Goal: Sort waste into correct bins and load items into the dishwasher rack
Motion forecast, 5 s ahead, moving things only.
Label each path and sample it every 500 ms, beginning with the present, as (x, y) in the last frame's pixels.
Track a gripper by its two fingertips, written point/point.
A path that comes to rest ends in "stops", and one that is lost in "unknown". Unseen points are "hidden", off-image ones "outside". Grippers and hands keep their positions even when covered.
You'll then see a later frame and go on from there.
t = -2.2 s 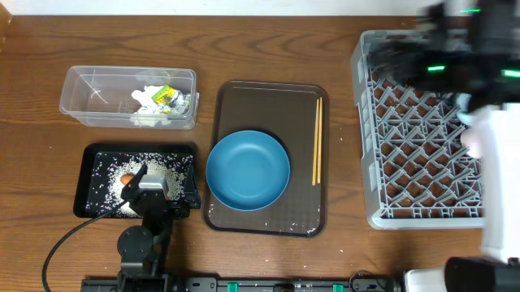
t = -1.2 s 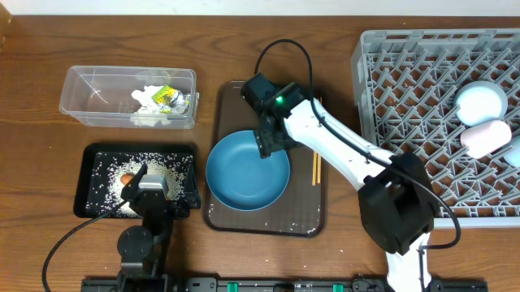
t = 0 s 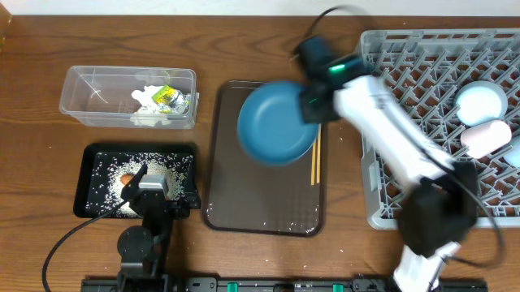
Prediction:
dark blue plate: (278, 122) (419, 45) (480, 32) (481, 32) (463, 38) (429, 65) (401, 84) stops
pink cup: (486, 138) (486, 138) (486, 138) (486, 138) (486, 138) (485, 137) hidden hidden (474, 134) stops
robot's right gripper: (323, 110)/(323, 110) (482, 49)/(482, 49) outside outside (491, 30)/(491, 30) (439, 68)/(453, 63) (404, 87)/(456, 90) (331, 104)/(374, 94) (276, 127)/(313, 126) (284, 145)/(309, 147) (286, 146)/(311, 148)

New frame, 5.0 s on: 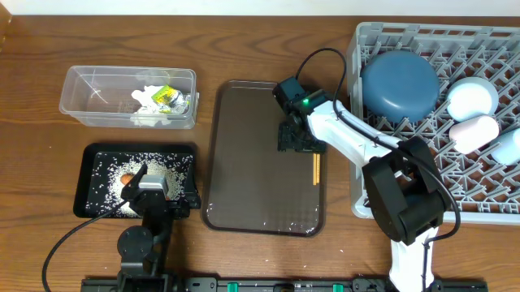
wooden chopstick: (315, 142) (315, 142) (315, 142) (315, 142) (315, 142) (322, 130) (329, 118) (342, 124) (361, 140) hidden hidden
robot's right gripper: (286, 145)/(312, 148) (292, 133)/(320, 135) (291, 134)/(318, 136) (290, 135)/(317, 138) (291, 139)/(316, 142) (296, 145)/(300, 145) (305, 137)/(305, 137) (390, 114)/(390, 114) (379, 134)/(382, 135) (367, 144)/(392, 148) (315, 125)/(340, 127)

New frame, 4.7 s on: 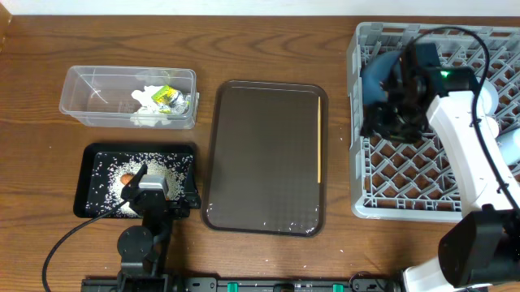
wooden chopstick: (319, 140) (319, 140) (319, 140) (318, 141) (310, 143) (301, 146) (317, 151) (339, 156) (361, 162) (366, 164) (366, 165)
robot's right gripper: (357, 130)/(381, 135) (300, 128)/(326, 130) (304, 130)/(328, 133) (299, 129)/(321, 132) (299, 135)/(319, 137) (302, 141)/(302, 141) (347, 103)/(347, 103) (377, 126)/(377, 126) (362, 138)/(386, 141) (377, 133)/(407, 139) (374, 161)/(419, 168)

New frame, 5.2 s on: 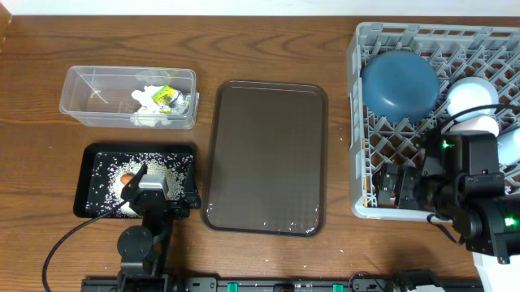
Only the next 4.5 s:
robot's right gripper: (375, 177)/(420, 185) (372, 160)/(417, 159) (358, 160)/(400, 146) (368, 171)/(412, 161) (372, 170)/(415, 161) stops

